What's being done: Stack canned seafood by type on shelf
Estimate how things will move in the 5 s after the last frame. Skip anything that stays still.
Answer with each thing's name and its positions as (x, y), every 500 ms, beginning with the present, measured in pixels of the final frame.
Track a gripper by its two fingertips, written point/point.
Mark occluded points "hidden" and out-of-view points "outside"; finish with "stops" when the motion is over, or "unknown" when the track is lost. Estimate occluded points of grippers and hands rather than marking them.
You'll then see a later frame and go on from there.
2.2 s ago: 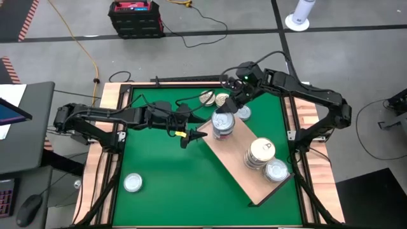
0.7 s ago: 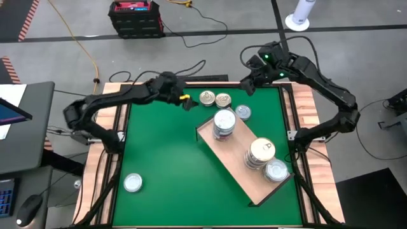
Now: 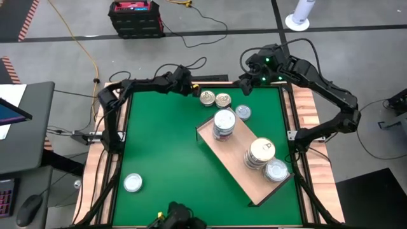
gold-lidded can with purple label: (207, 99) (205, 98) (187, 93) (180, 91) (180, 91) (180, 91) (181, 93) (183, 97) (183, 100) stops
robot's left gripper: (194, 92)/(200, 93) (193, 95)/(197, 96) (174, 98)/(174, 98) (176, 82)/(178, 89) (182, 78)/(182, 89) (183, 75)/(189, 83) (179, 84)/(186, 91) (180, 91)/(186, 97) (178, 89)/(182, 96) (184, 90)/(181, 100) (182, 95)/(180, 104)
robot's right gripper: (233, 84)/(238, 78) (232, 83)/(238, 77) (232, 84)/(238, 78) (231, 84)/(236, 79) (230, 88)/(235, 83) (228, 93)/(232, 87) (227, 92)/(232, 86) (227, 95)/(231, 88) stops

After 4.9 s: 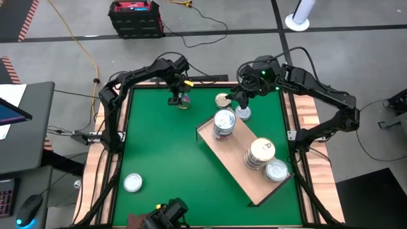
gold-lidded can with purple label: (183, 101) (182, 101) (187, 91) (210, 73) (224, 72) (227, 75) (228, 76) (241, 97) (263, 131) (266, 147) (267, 148)
robot's left gripper: (183, 94)/(180, 104) (181, 95)/(180, 101) (184, 84)/(185, 90) (207, 65)/(208, 70) (218, 66)/(219, 73) (222, 68)/(222, 75) (222, 68)/(222, 76) (218, 64)/(218, 77) (224, 98)/(225, 116) (221, 140)/(222, 157) (208, 136)/(211, 151)
robot's right gripper: (226, 97)/(230, 91) (226, 97)/(230, 91) (233, 89)/(238, 84) (230, 83)/(232, 76) (230, 84)/(232, 74) (227, 79)/(229, 67) (228, 79)/(228, 72) (235, 87)/(234, 80) (265, 130)/(260, 127) (266, 147)/(263, 145) (267, 144)/(265, 142)

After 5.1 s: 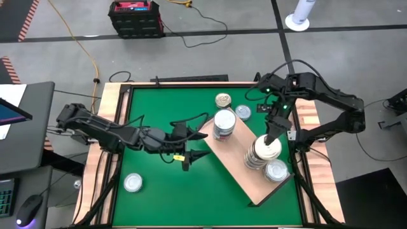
robot's left gripper: (208, 136)/(211, 151) (208, 137)/(211, 151) (208, 139)/(210, 153) (209, 139)/(210, 153) (205, 135)/(206, 150) (200, 132)/(201, 147) (200, 132)/(201, 147) (200, 132)/(201, 147) (200, 133)/(201, 148) (164, 161)/(167, 172) (144, 163)/(141, 174)
robot's right gripper: (266, 144)/(265, 143) (261, 145)/(262, 143) (260, 144)/(262, 143) (260, 145)/(263, 144) (258, 143)/(262, 142) (256, 140)/(258, 138) (256, 141)/(257, 137) (257, 143)/(258, 138) (252, 140)/(254, 135) (254, 108)/(254, 102) (256, 79)/(259, 72)

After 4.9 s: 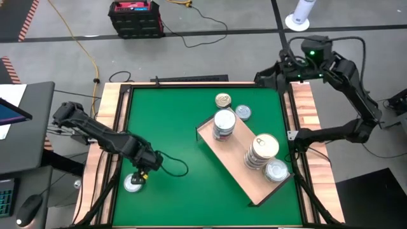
silver can with green label: (133, 183) (133, 183) hidden hidden hidden (151, 163) (155, 150) (156, 144) stops
robot's left gripper: (145, 163)/(143, 175) (139, 166)/(136, 176) (145, 162)/(143, 169) (154, 145)/(154, 149) (151, 157)/(151, 160) (150, 155)/(150, 155) (152, 143)/(152, 143) (157, 129)/(157, 129) (154, 129)/(156, 132) (156, 132)/(157, 136) (157, 137)/(157, 137)

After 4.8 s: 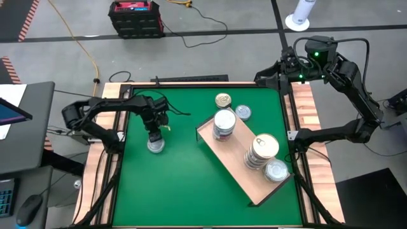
silver can with green label: (156, 144) (157, 139) (142, 132) (141, 134) (139, 135) (141, 132) (147, 131) (168, 126) (194, 134) (213, 135) (221, 118)
robot's left gripper: (157, 136)/(157, 138) (152, 131)/(152, 131) (142, 125)/(142, 125) (150, 114)/(150, 114) (141, 125)/(146, 136) (133, 129)/(139, 139) (146, 132)/(147, 136) (167, 126)/(167, 132) (195, 125)/(195, 133) (216, 135)/(216, 142) (222, 111)/(224, 120)
robot's right gripper: (255, 82)/(257, 74) (255, 82)/(257, 74) (255, 81)/(257, 74) (255, 80)/(256, 73) (254, 80)/(256, 72) (254, 80)/(255, 72) (254, 81)/(256, 73) (252, 91)/(254, 83) (252, 86)/(256, 77) (255, 103)/(255, 90) (240, 117)/(237, 97)

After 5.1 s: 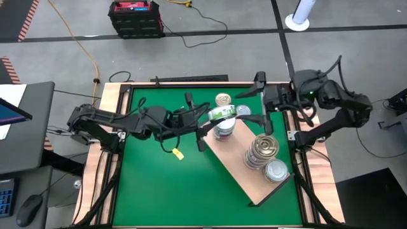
silver can with green label: (223, 114) (223, 115) (226, 111) (255, 135) (279, 155) (300, 172) (300, 174) (292, 180) (280, 182) (259, 172) (256, 167)
robot's left gripper: (223, 109)/(225, 117) (224, 110)/(226, 119) (222, 107)/(226, 124) (211, 106)/(216, 128) (213, 124)/(215, 145) (214, 130)/(215, 150) (216, 137)/(215, 157) (233, 164)/(235, 185) (248, 171)/(248, 186) (251, 162)/(253, 176) (253, 166)/(253, 172)
robot's right gripper: (236, 117)/(234, 97) (231, 118)/(229, 102) (235, 114)/(234, 103) (267, 131)/(263, 119) (289, 156)/(281, 147) (304, 172)/(299, 163) (299, 172)/(301, 166) (292, 179)/(295, 177) (278, 173)/(282, 175) (261, 164)/(264, 166) (258, 159)/(261, 161)

